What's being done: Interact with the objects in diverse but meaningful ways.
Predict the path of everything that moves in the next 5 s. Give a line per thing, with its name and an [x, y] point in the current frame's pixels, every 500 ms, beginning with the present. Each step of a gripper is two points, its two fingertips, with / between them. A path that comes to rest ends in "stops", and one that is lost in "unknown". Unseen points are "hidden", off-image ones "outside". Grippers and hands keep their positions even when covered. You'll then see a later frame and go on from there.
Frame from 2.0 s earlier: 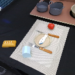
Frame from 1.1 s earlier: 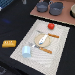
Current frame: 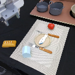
yellow toy bread: [9, 44] [9, 44] [9, 44] [9, 44] [9, 44] [9, 44] [9, 44] [9, 45] [9, 46] [14, 44] [24, 36]
gripper: [6, 22]/[16, 16] [2, 31]/[11, 23] [3, 34]/[9, 25] [1, 38]/[6, 29] [3, 40]/[7, 31] [3, 42]/[7, 33] [4, 45]/[8, 36] [6, 48]/[9, 39] [6, 48]/[9, 42] [12, 46]/[14, 40] [23, 37]/[24, 32]

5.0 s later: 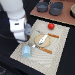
yellow toy bread: [24, 36] [32, 30] [36, 25] [38, 22] [38, 23] [39, 26] stops
gripper: [23, 37]/[24, 32] [32, 31]/[31, 26] [37, 25]/[35, 21] [40, 21]/[37, 18] [39, 23]/[37, 19] [41, 23]/[37, 19] [43, 19]/[41, 14] [44, 20]/[46, 14] [47, 24]/[51, 17] [47, 27]/[52, 21] [46, 28]/[52, 22]

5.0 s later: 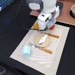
red toy tomato: [51, 26] [51, 26] [51, 26] [51, 26] hidden hidden hidden hidden hidden hidden [33, 34]
gripper: [46, 28]/[52, 22] [47, 28]/[54, 24] [47, 29]/[54, 24] [48, 28]/[53, 25] [50, 26]/[54, 23] [50, 24]/[53, 19] [44, 26]/[48, 22] [36, 30]/[40, 26] [31, 32]/[35, 28] [31, 33]/[35, 29] [30, 34]/[36, 28]

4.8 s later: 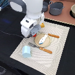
gripper: [30, 34]/[36, 29] [31, 34]/[38, 28] [30, 32]/[36, 25] [31, 35]/[31, 26] [25, 41]/[25, 31] [23, 44]/[24, 33] [26, 48]/[26, 36] [26, 50]/[27, 39] [26, 52]/[27, 41] [27, 54]/[27, 43] [27, 55]/[27, 44]

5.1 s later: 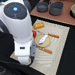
light blue milk carton: [27, 52] hidden hidden hidden hidden [53, 27] [56, 22] [55, 23] [53, 26] stops
gripper: [27, 55]/[27, 44] [25, 57]/[26, 46] [25, 56]/[26, 49] [32, 53]/[32, 46] [45, 40]/[43, 33] [54, 30]/[51, 25] [57, 24]/[54, 20] [56, 25]/[52, 21] [54, 27]/[51, 23] [61, 20]/[54, 14] [61, 19]/[54, 13]

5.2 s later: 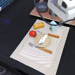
white and blue toy fish: [43, 39] [43, 39] [43, 39] [43, 39] [43, 39] [43, 39] [43, 39] [44, 41] [40, 40] [33, 45] [28, 52]
gripper: [60, 22]/[53, 16] [55, 31]/[48, 23] [53, 33]/[47, 25] [50, 37]/[45, 29] [48, 39]/[41, 31] [48, 40]/[41, 33] [47, 40]/[42, 35] [46, 39]/[44, 37] [44, 38]/[42, 36] [37, 43]/[35, 41] [32, 50]/[31, 47]

